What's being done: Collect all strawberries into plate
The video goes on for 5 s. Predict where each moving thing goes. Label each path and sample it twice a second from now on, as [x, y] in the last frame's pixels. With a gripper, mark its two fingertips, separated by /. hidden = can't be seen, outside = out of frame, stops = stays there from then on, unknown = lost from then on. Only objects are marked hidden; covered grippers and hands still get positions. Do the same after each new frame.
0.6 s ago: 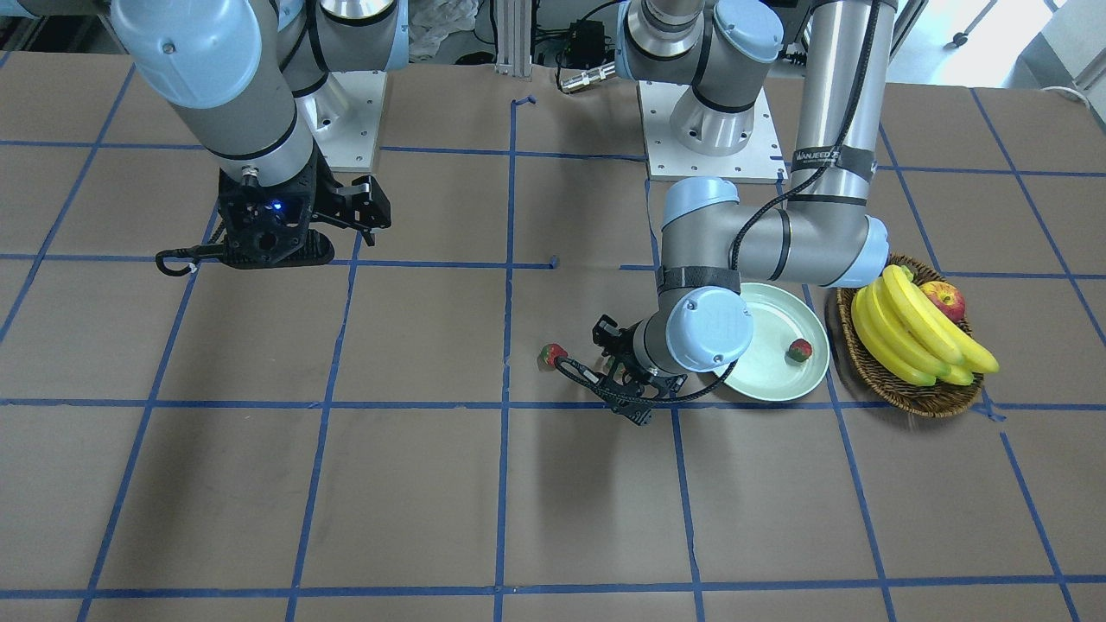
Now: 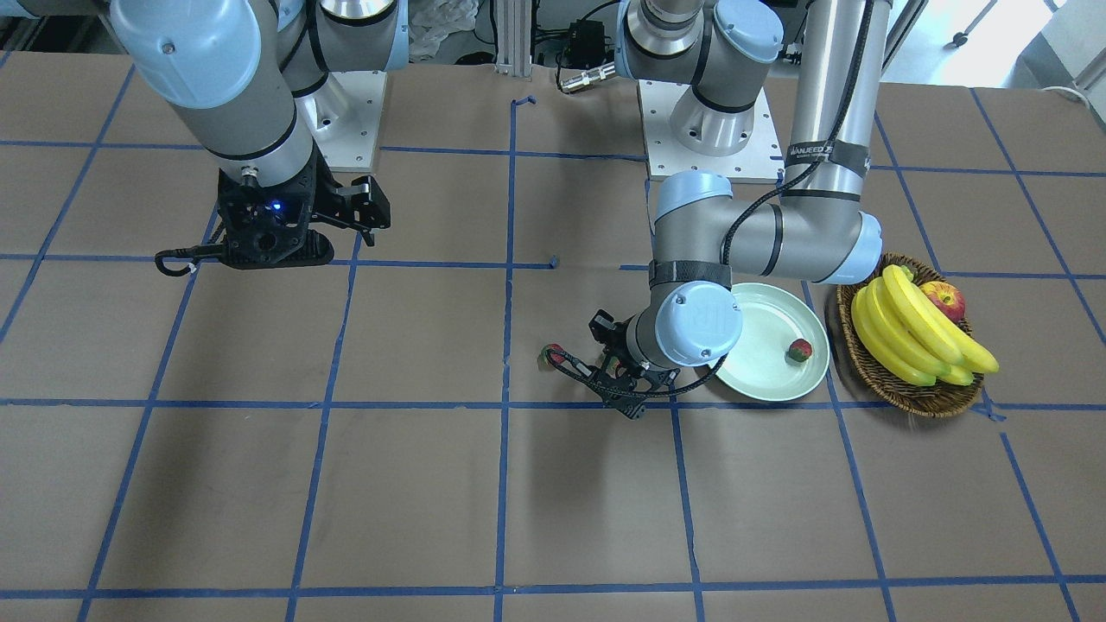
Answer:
robot's left gripper: [626, 360]/[609, 347] [644, 361]/[629, 349] [736, 338]/[720, 324] [792, 323]/[777, 309] [792, 342]/[748, 304] [723, 353]/[669, 321] [645, 367]/[590, 335] [589, 365]/[548, 324] [581, 356]/[547, 316] [575, 360]/[543, 323] [565, 352]/[550, 335]

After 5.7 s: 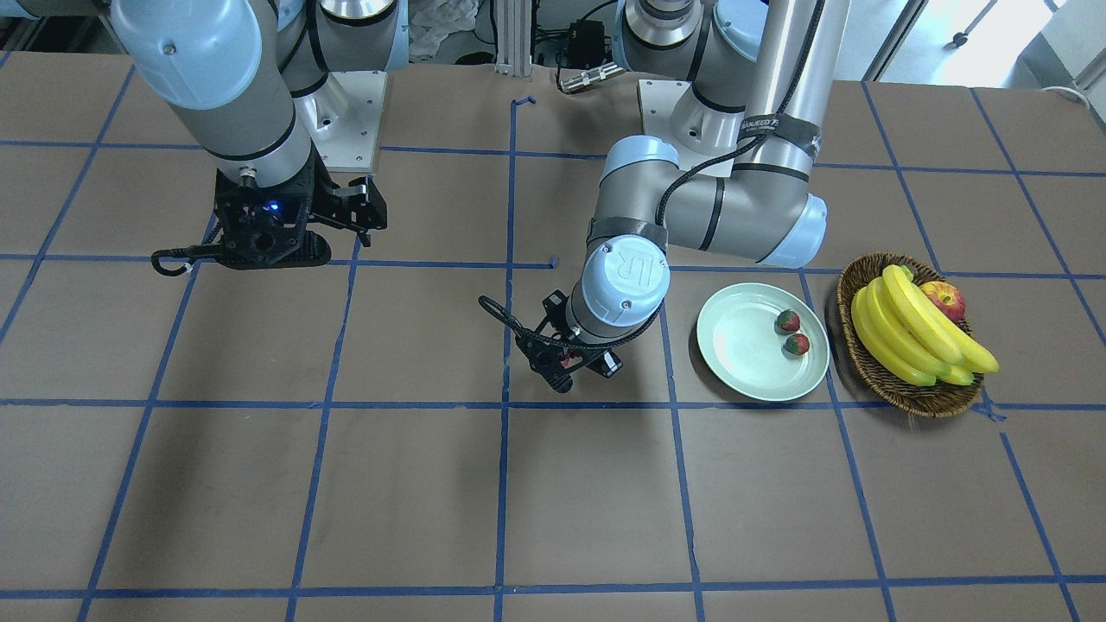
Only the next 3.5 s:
red strawberry: [569, 359] hidden hidden hidden [739, 374] stops
robot's left gripper: [573, 350]/[566, 343] [652, 353]/[645, 346] [773, 339]/[767, 333] [794, 334]/[772, 315] [825, 349]/[765, 319] [797, 330]/[726, 320] [755, 269]/[680, 271] [755, 223]/[678, 226]

